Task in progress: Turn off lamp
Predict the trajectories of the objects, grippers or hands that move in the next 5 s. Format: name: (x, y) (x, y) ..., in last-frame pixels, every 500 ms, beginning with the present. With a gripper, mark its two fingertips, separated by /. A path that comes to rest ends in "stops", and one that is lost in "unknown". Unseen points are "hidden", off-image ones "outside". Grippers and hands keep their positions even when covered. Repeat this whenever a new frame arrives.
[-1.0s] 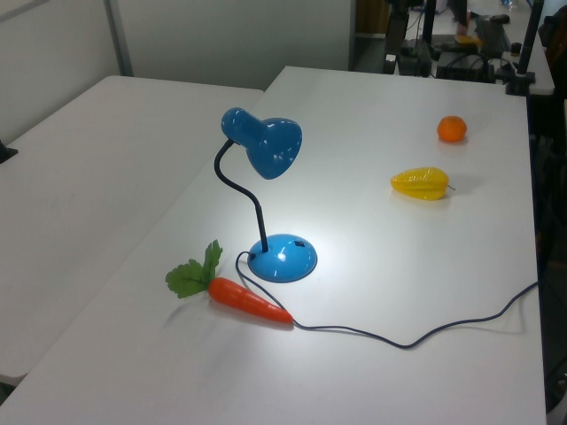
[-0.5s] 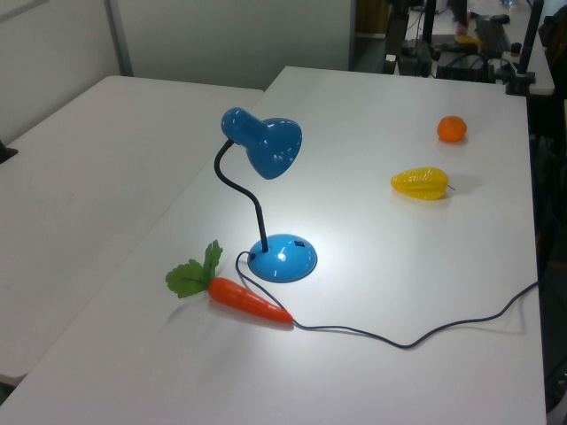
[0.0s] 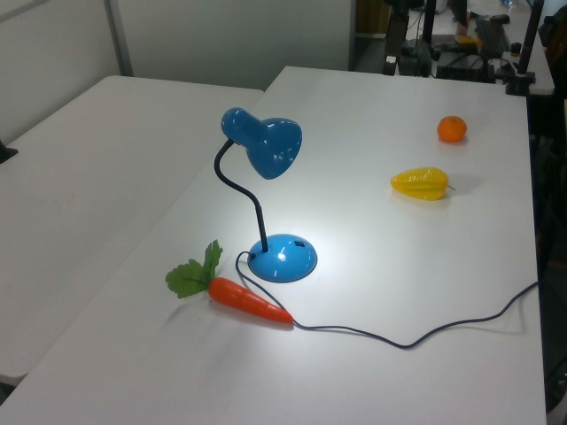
gripper: (394, 63)/(390, 76) (394, 64)/(390, 77) (391, 71)/(389, 81) (387, 82)/(386, 83) (378, 95)/(378, 95) (370, 109)/(371, 109) (355, 136)/(355, 136) (342, 164)/(342, 164) (320, 196)/(320, 196) (308, 216)/(308, 217) (301, 234)/(302, 234)

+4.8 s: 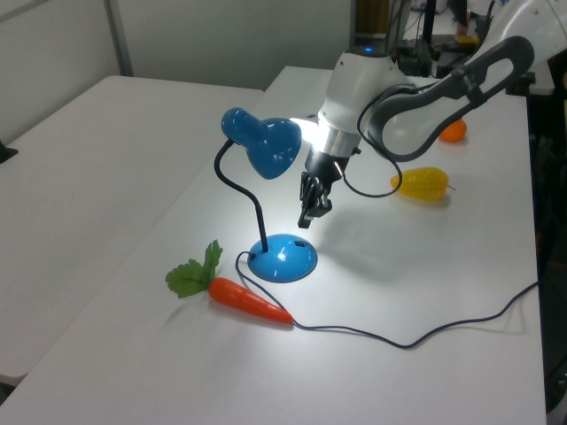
gripper: (303, 227)/(303, 227) (303, 240)/(303, 240) (303, 241)/(303, 242) (302, 244)/(302, 244) (302, 245)/(302, 245) (306, 246)/(306, 246) (310, 247)/(310, 247) (329, 238)/(329, 238) (355, 193)/(360, 203) (387, 121)/(383, 136) (413, 74)/(402, 88)

